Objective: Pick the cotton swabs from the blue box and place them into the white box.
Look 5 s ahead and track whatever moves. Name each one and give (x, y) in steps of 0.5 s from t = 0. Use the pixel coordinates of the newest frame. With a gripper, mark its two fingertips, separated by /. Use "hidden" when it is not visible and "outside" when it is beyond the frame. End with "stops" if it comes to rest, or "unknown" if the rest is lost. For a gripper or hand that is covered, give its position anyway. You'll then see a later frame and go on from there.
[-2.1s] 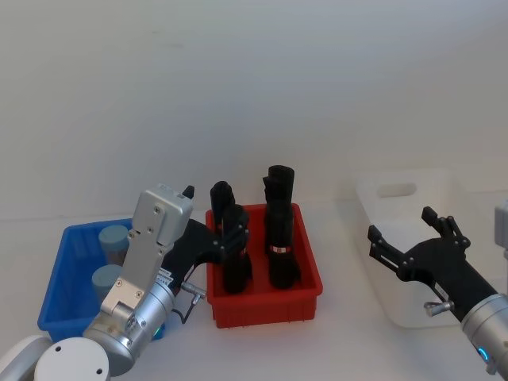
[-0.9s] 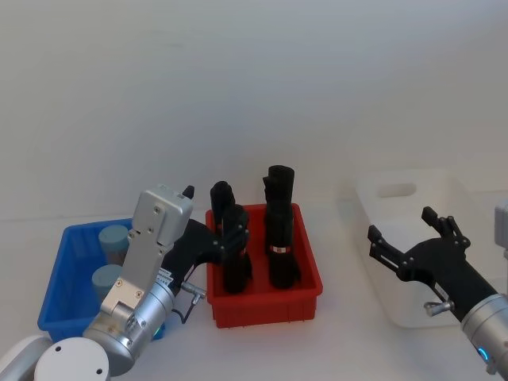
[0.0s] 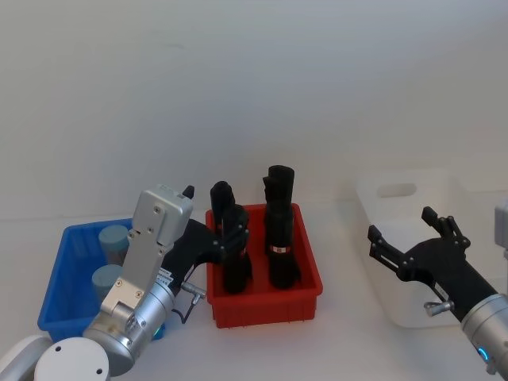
cotton swab jar with blue lid: (110, 289) (110, 289) hidden (110, 289) (110, 289) (110, 289) (110, 289) (110, 289) (112, 283) (114, 275) (121, 254)
robot's left gripper: (190, 193)/(241, 217) (175, 192)/(227, 213) (151, 202)/(202, 219) (123, 221)/(173, 233) (102, 240)/(151, 249) (86, 252)/(134, 257) (84, 259)/(130, 260) (80, 266)/(126, 265) (85, 274)/(116, 274) (95, 267)/(126, 268) (100, 227)/(132, 231)

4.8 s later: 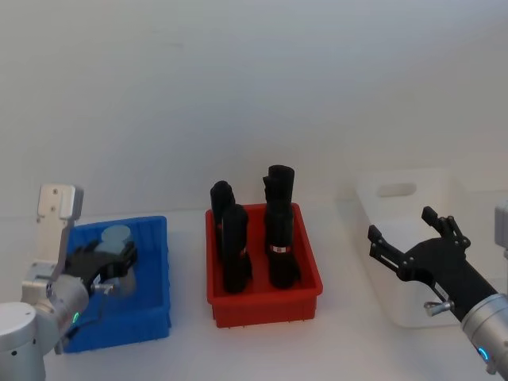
cotton swab jar with blue lid: (116, 271) (129, 230) (161, 210) (204, 204) (222, 202) (237, 200) stops
robot's left gripper: (97, 246)/(128, 248) (113, 204)/(145, 211) (146, 181)/(178, 194) (194, 169)/(224, 186) (221, 165)/(250, 182) (228, 164)/(257, 182) stops
robot's right gripper: (372, 230)/(423, 212) (372, 230)/(423, 212) (372, 230)/(423, 212) (372, 230)/(423, 212) (372, 230)/(423, 212) (369, 232)/(420, 213) (344, 251)/(392, 225) (307, 249)/(350, 215) (273, 238)/(312, 200) (248, 239)/(284, 201) (232, 237)/(266, 200)

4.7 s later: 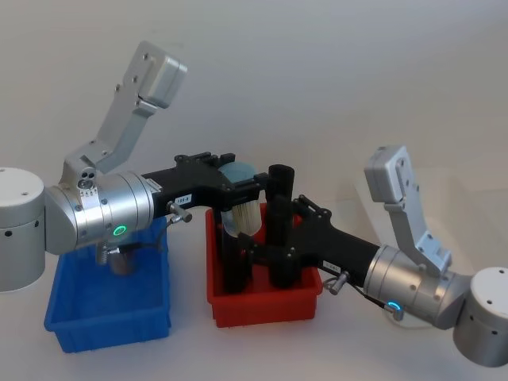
cotton swab jar with blue lid: (240, 200) (240, 200) (239, 199) (237, 195) (237, 192) (246, 195) (282, 195) (343, 184) (403, 174) (439, 195) (448, 211)
robot's right gripper: (241, 239)/(276, 201) (228, 235)/(262, 199) (227, 222)/(250, 200) (225, 216)/(248, 194) (222, 214)/(245, 193) (230, 219)/(253, 198) (261, 215)/(285, 197) (315, 195)/(343, 180) (383, 190)/(414, 180) (425, 214)/(455, 209) (429, 225)/(459, 220)

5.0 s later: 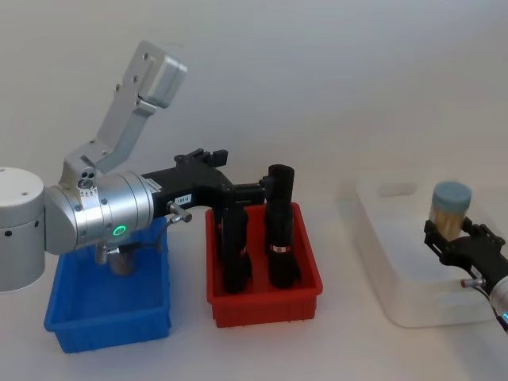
cotton swab jar with blue lid: (448, 211) (427, 228) (406, 245) (389, 259) (389, 259) (389, 259) (389, 259) (389, 259) (389, 259) (389, 259) hidden
robot's left gripper: (224, 159)/(267, 186) (224, 159)/(267, 186) (224, 159)/(267, 186) (224, 159)/(267, 186) (222, 161)/(266, 188) (212, 168)/(257, 195) (203, 177)/(250, 204) (193, 189)/(244, 214) (190, 193)/(242, 217) stops
robot's right gripper: (429, 225)/(459, 220) (421, 228)/(467, 221) (421, 227)/(467, 220) (421, 227)/(468, 220) (416, 227)/(462, 218) (392, 229)/(440, 215) (373, 230)/(424, 212) (372, 230)/(423, 212) (372, 230)/(423, 212) (371, 230)/(423, 211) (359, 229)/(407, 208)

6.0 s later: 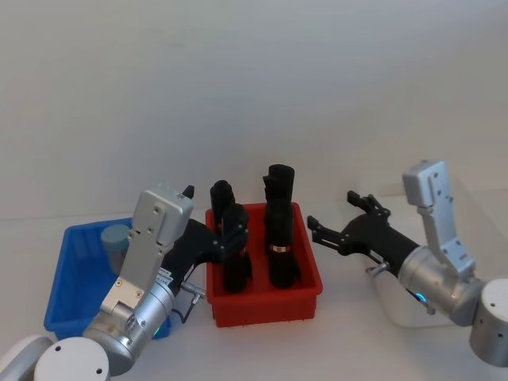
black trash bag roll: (281, 244) (281, 244) (281, 244) (281, 244) (282, 238) (283, 231) (300, 197) (325, 161) (370, 151) (414, 167) (430, 196)
robot's right gripper: (309, 220)/(347, 196) (290, 229)/(324, 204) (277, 231)/(308, 206) (266, 231)/(296, 207) (262, 225)/(279, 210) (268, 214)/(280, 204) (284, 173)/(296, 165) (316, 134)/(330, 127) (364, 121)/(380, 116) (410, 139)/(428, 134) (426, 158)/(448, 154)

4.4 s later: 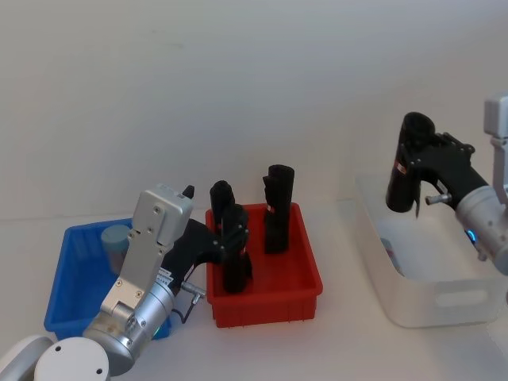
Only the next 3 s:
black trash bag roll: (410, 163) (432, 184) (421, 241) (423, 246) stops
robot's right gripper: (403, 134)/(421, 130) (426, 156)/(444, 151) (422, 167)/(462, 159) (419, 169)/(470, 158) stops

